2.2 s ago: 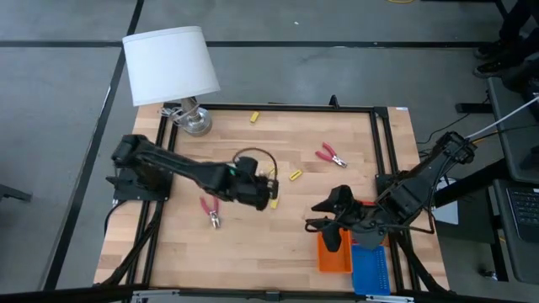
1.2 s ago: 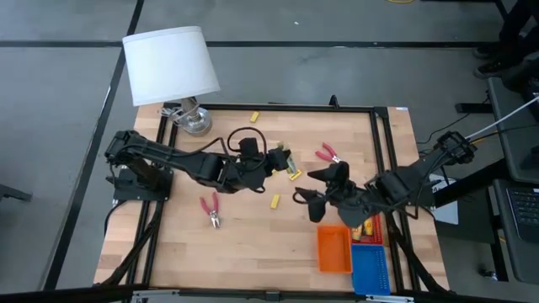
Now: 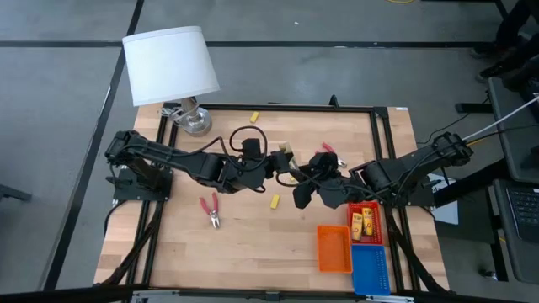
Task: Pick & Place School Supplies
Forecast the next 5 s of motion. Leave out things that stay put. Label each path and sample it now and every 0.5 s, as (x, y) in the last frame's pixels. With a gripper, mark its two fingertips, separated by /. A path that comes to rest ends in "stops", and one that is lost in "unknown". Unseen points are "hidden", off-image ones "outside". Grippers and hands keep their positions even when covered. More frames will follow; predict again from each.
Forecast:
pale yellow glue tube: (290, 158) (313, 181) (337, 204) (356, 222) (355, 223) (354, 224) (354, 224) hidden hidden hidden hidden
pink-handled pliers: (211, 210) (211, 210) (211, 210) (211, 210) (211, 210) (211, 210) (211, 210) (211, 210) (211, 210) (211, 210) (237, 210)
robot's left gripper: (288, 154)/(292, 152) (258, 121)/(264, 120) (227, 121)/(234, 124) (229, 132)/(236, 136) (229, 142)/(236, 147) (241, 191)/(249, 196) (261, 194)/(269, 198) (226, 195)/(234, 197) (213, 199)/(221, 199) (214, 202)/(222, 202) (243, 204)/(244, 203)
robot's right gripper: (290, 172)/(292, 170) (299, 172)/(301, 170) (338, 212)/(339, 211) (362, 234)/(364, 234) (350, 226)/(359, 223) (323, 207)/(331, 204) (323, 209)/(330, 204) (326, 214)/(333, 208) (328, 218)/(335, 211) (326, 212)/(333, 207) (328, 217)/(334, 211)

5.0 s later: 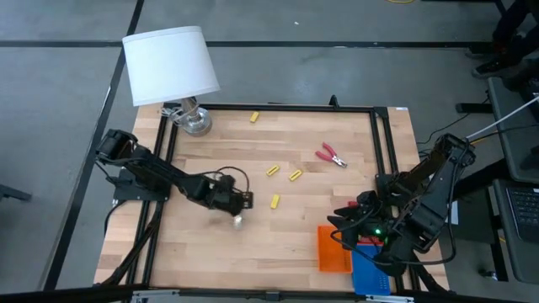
pink-handled pliers: (237, 210) (287, 220) (294, 224) (301, 228) (307, 232) (305, 234) (308, 234) (320, 235) (339, 244) (359, 260) (362, 261)
robot's left gripper: (243, 204)/(244, 203) (293, 211)/(294, 211) (312, 209)/(312, 209) (308, 222)/(307, 222) (309, 223)/(309, 223) (306, 226)/(306, 226) (306, 224)/(305, 224) (297, 229)/(289, 234) (288, 233)/(279, 240) (288, 228)/(279, 235) (289, 228)/(281, 234)
robot's right gripper: (328, 217)/(334, 211) (335, 227)/(341, 220) (326, 240)/(329, 231) (318, 226)/(323, 221) (308, 224)/(312, 219) (307, 219)/(311, 215) (307, 216)/(307, 216) (309, 214)/(309, 214) (352, 233)/(352, 233) (355, 247)/(355, 247) (354, 247)/(354, 247)

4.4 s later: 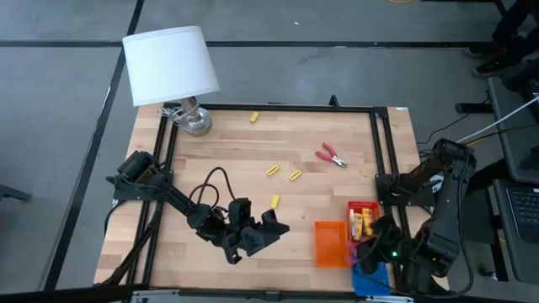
pink-handled pliers: (359, 260) (362, 261) (365, 262) (364, 263) (364, 263) (365, 262) (365, 261) (353, 253) (338, 245) (333, 242) (333, 242)
robot's left gripper: (288, 229)/(279, 236) (288, 227)/(280, 234) (299, 233)/(298, 239) (268, 211)/(268, 220) (266, 213)/(267, 222) (266, 213)/(267, 221) (266, 212)/(267, 219) stops
robot's right gripper: (356, 247)/(356, 247) (353, 245)/(353, 245) (367, 268)/(368, 265) (357, 274)/(361, 257) (351, 274)/(354, 259) (353, 267)/(356, 256) (353, 263)/(354, 260) (330, 238)/(332, 236) (322, 238)/(323, 236) (325, 239)/(329, 236) (311, 224)/(321, 217)

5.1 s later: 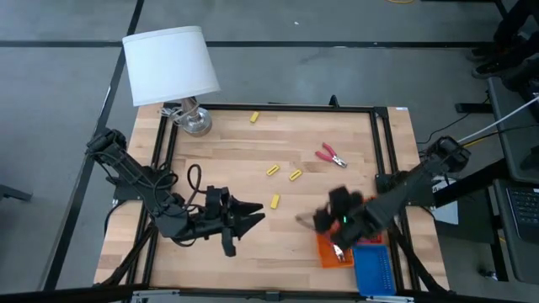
pink-handled pliers: (332, 157) (332, 157) (332, 157) (332, 157) (330, 162) (327, 189) (333, 232) (333, 243) stops
robot's left gripper: (263, 206)/(265, 213) (261, 199)/(263, 206) (248, 190)/(249, 198) (241, 186)/(243, 193) (225, 167)/(228, 175) (217, 166)/(219, 171) (232, 167)/(233, 169) (233, 167)/(233, 169) (233, 165)/(233, 167) stops
robot's right gripper: (317, 206)/(327, 201) (315, 162)/(324, 156) (320, 159)/(324, 151) (323, 162)/(327, 155) (324, 159)/(325, 158) (315, 190)/(316, 189) (323, 229)/(325, 228) (323, 238)/(325, 238) (315, 236)/(325, 233) (312, 233)/(318, 230) (309, 241)/(314, 238)

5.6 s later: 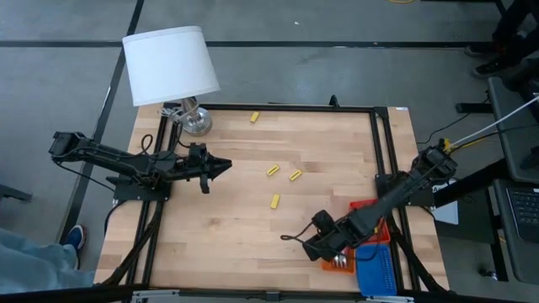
robot's left gripper: (232, 162)/(232, 164) (232, 161)/(232, 163) (232, 161)/(232, 162) (232, 162)/(232, 163) (232, 162)/(232, 163) (231, 161)/(232, 162) (231, 159)/(232, 161) (231, 168)/(232, 173) (229, 173)/(229, 181) (229, 175)/(229, 183) (226, 161)/(228, 169)
robot's right gripper: (313, 244)/(318, 241) (314, 244)/(319, 240) (320, 206)/(325, 203) (347, 187)/(348, 187) (362, 193)/(362, 193) (369, 200)/(369, 200) (329, 190)/(330, 189) (299, 180)/(300, 176) (295, 178)/(294, 173) (301, 180)/(299, 176) (303, 170)/(299, 160)

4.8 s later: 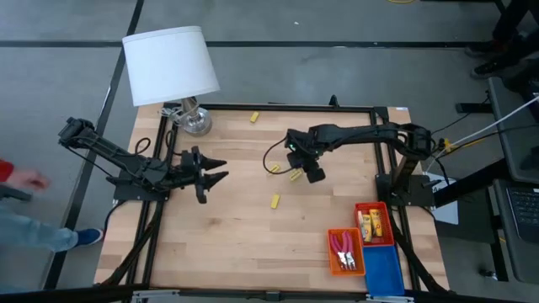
robot's left gripper: (227, 164)/(229, 172) (228, 161)/(231, 169) (229, 162)/(232, 170) (229, 163)/(232, 171) (229, 163)/(232, 171) (229, 163)/(232, 171) (229, 163)/(232, 171) (229, 163)/(232, 171) (231, 166)/(232, 175) (232, 177)/(232, 186) (233, 179)/(232, 188)
robot's right gripper: (303, 168)/(300, 161) (300, 175)/(293, 164) (299, 179)/(293, 170) (298, 179)/(293, 170) (297, 179)/(293, 172) (296, 178)/(293, 172) (298, 180)/(294, 173) (299, 179)/(298, 175) (308, 204)/(308, 199) (337, 241)/(338, 236) (374, 256)/(376, 251)

